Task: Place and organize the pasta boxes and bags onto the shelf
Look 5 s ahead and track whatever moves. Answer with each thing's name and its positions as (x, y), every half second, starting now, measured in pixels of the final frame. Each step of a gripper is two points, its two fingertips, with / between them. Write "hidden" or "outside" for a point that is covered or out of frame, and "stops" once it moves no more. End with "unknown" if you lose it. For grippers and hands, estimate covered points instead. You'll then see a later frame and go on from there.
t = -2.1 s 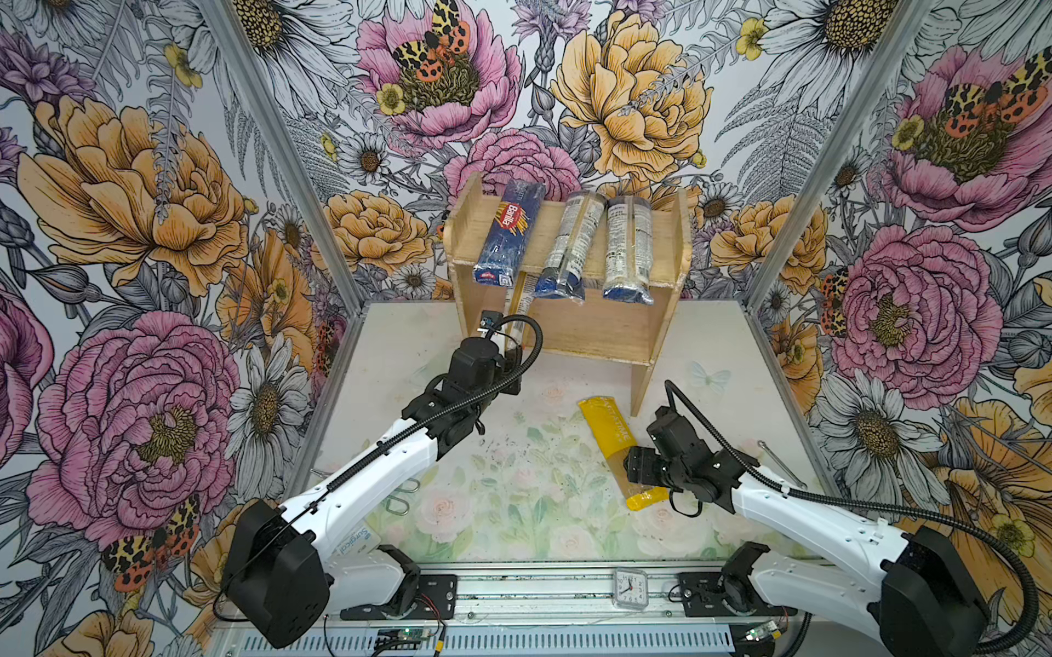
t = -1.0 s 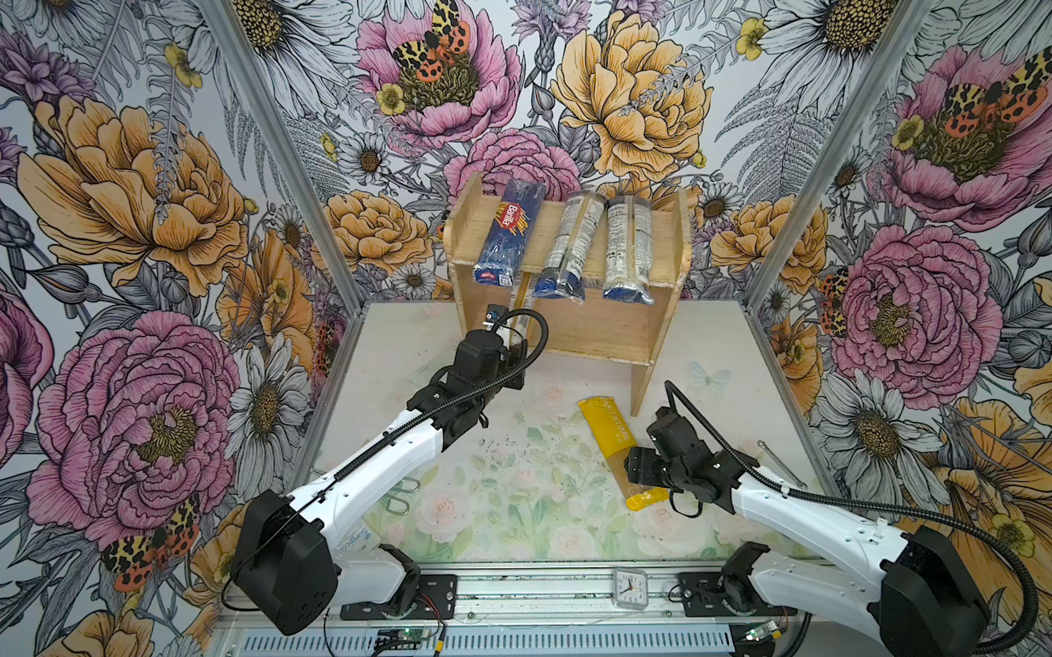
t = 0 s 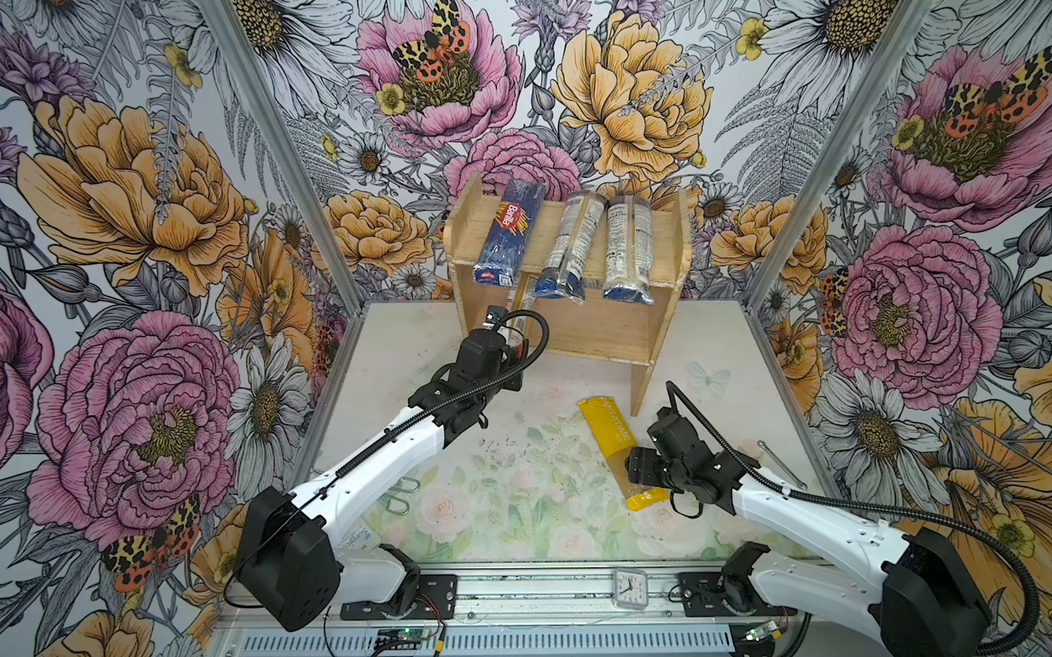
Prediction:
robot's left gripper: (505, 348)/(517, 350) (510, 344)/(522, 346) (512, 346)/(523, 348) (517, 347)/(528, 349) (515, 345)/(527, 346) (516, 344)/(528, 346) (516, 344)/(528, 346) (516, 340)/(529, 342) (517, 331)/(530, 332) (516, 325)/(532, 327) (513, 321)/(531, 323)

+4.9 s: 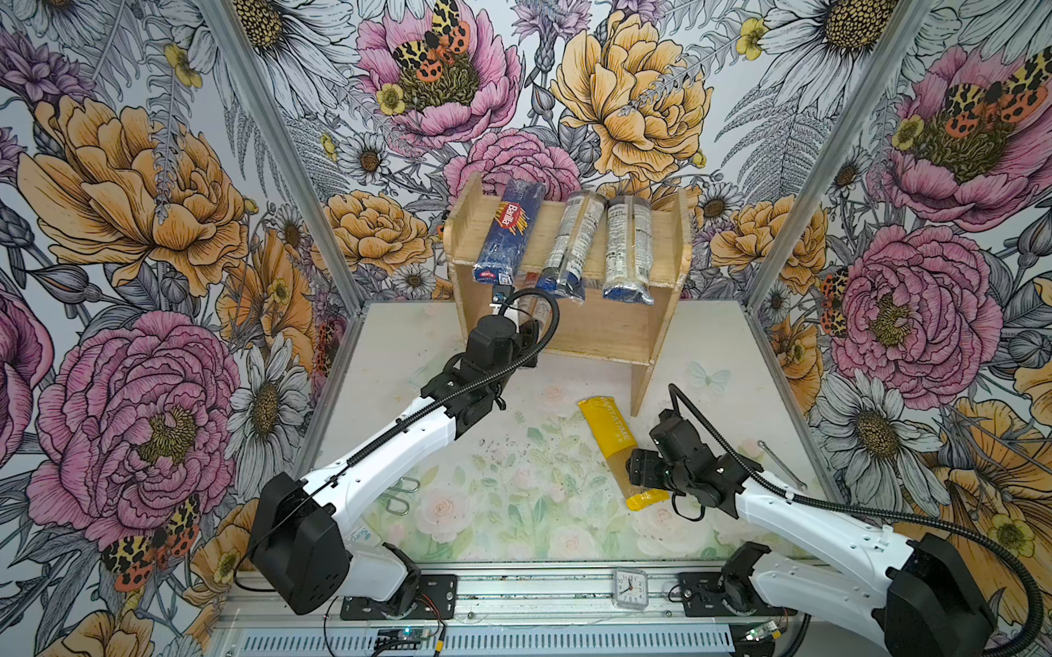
robot's left gripper: (515, 321)/(532, 323) (505, 329)/(526, 331) (503, 348)/(525, 349) (496, 368)/(519, 369) (497, 391)/(520, 392) (495, 404)/(519, 404) (498, 412)/(522, 411) stops
robot's right gripper: (628, 465)/(662, 470) (627, 468)/(663, 472) (626, 478)/(661, 479) (623, 484)/(658, 483) (619, 485)/(654, 481) (610, 484)/(644, 477) (603, 485)/(635, 477) (604, 483)/(631, 477) (607, 482)/(628, 477) (611, 484)/(630, 480) (617, 489)/(635, 485)

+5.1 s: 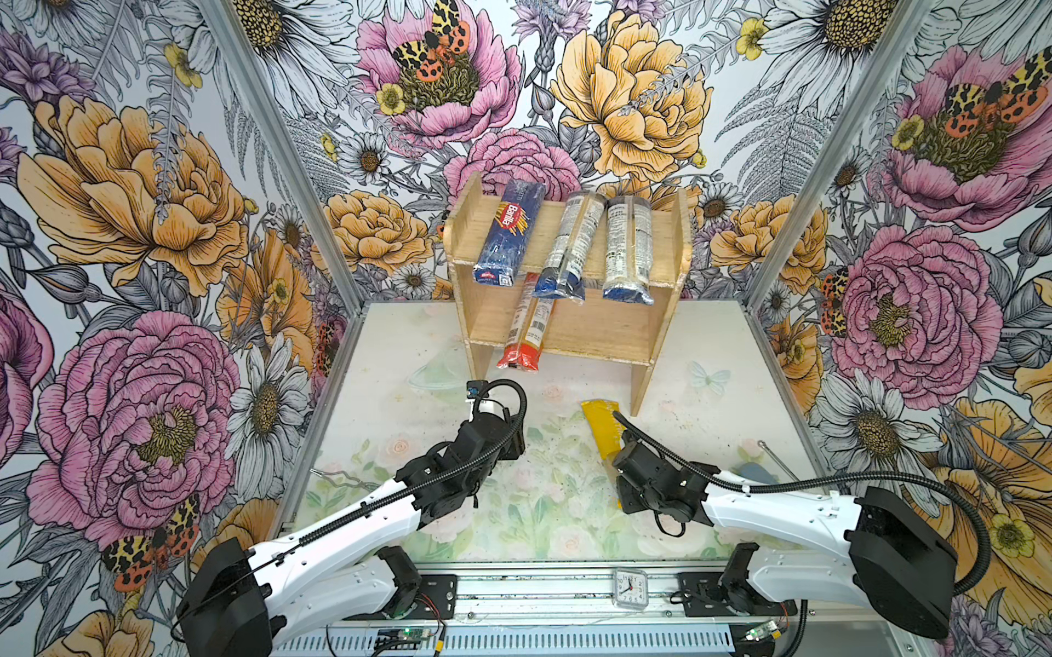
yellow spaghetti bag: (618, 455) (620, 455) (620, 452) (618, 447) (612, 433) (607, 433) (601, 437) (601, 433) (606, 419) (613, 393) (617, 363)
robot's right gripper: (619, 489)/(636, 485) (621, 488)/(638, 484) (621, 488)/(638, 484) (621, 485)/(638, 481) (614, 469)/(631, 465) (612, 470)/(627, 467) (607, 479)/(622, 474) (611, 476)/(624, 470) (616, 461)/(630, 456) (616, 440)/(631, 437) (610, 410)/(624, 410)

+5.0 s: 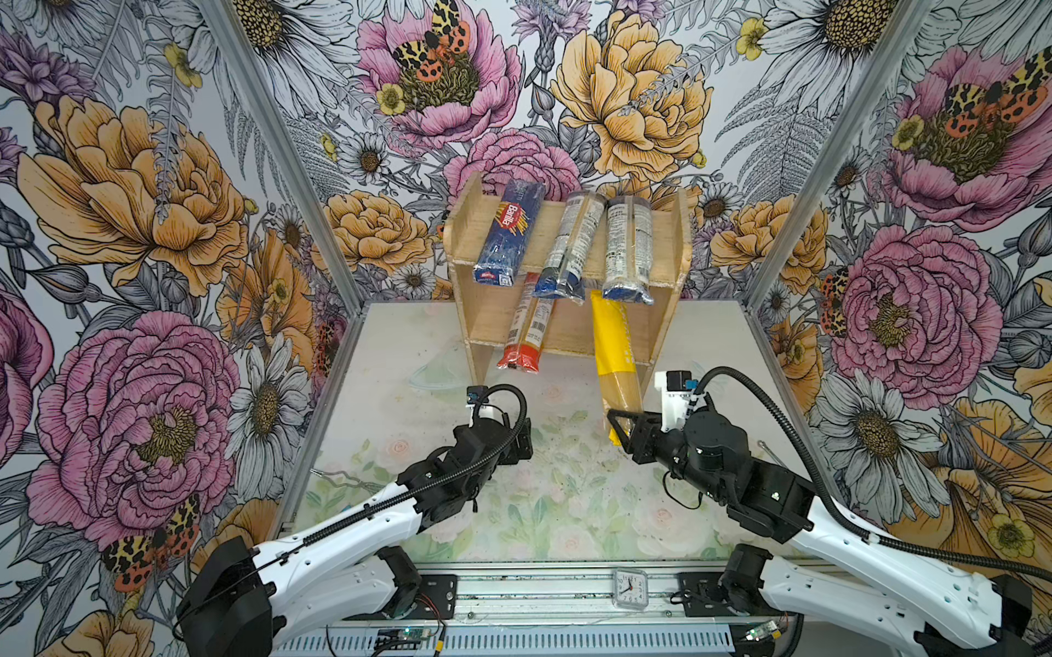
yellow spaghetti bag: (616, 365) (620, 345) (621, 336) (612, 332) (605, 330) stops
robot's right gripper: (610, 412)/(625, 412) (607, 389)/(622, 391) (606, 374)/(621, 379) (595, 371)/(610, 375) (587, 368)/(604, 371) stops

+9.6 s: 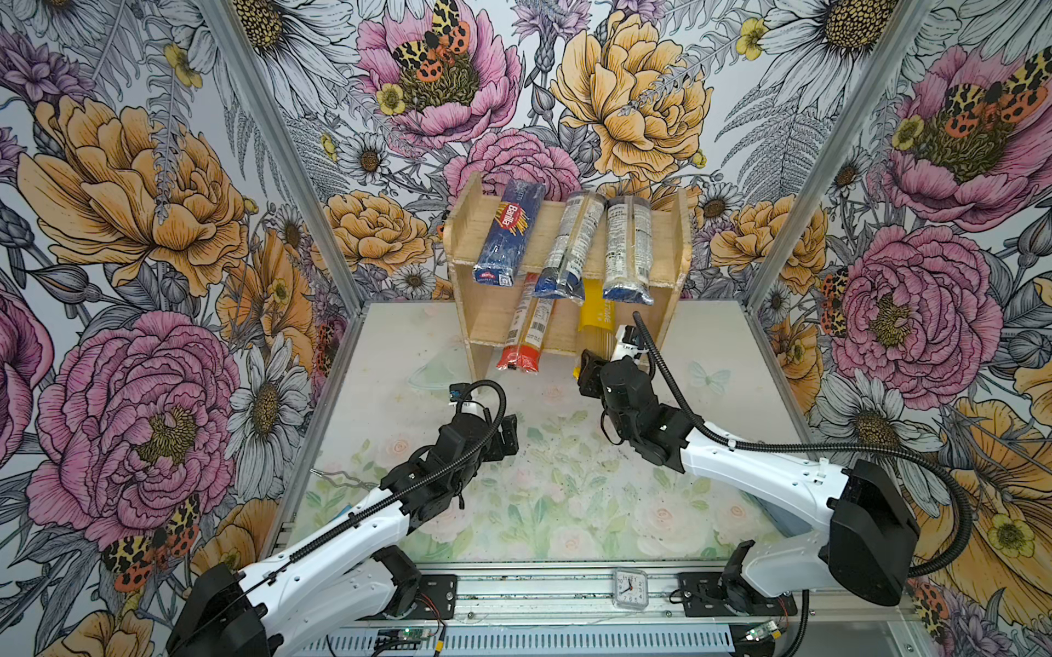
robot's left gripper: (473, 423)/(515, 419) (472, 424)/(514, 419) (472, 424)/(514, 420) (471, 423)/(514, 419) (471, 423)/(513, 419) (467, 424)/(510, 420) (463, 418)/(507, 417) (453, 410)/(499, 409) (435, 400)/(484, 402) (426, 392)/(477, 397) (426, 387)/(475, 391)
robot's right gripper: (585, 352)/(606, 358) (585, 349)/(607, 355) (584, 348)/(607, 354) (584, 345)/(610, 352) (591, 346)/(617, 353) (603, 358)/(630, 361) (608, 402)/(637, 394) (585, 439)/(613, 425) (595, 453)/(625, 436) (623, 432)/(656, 421) (642, 416)/(676, 410)

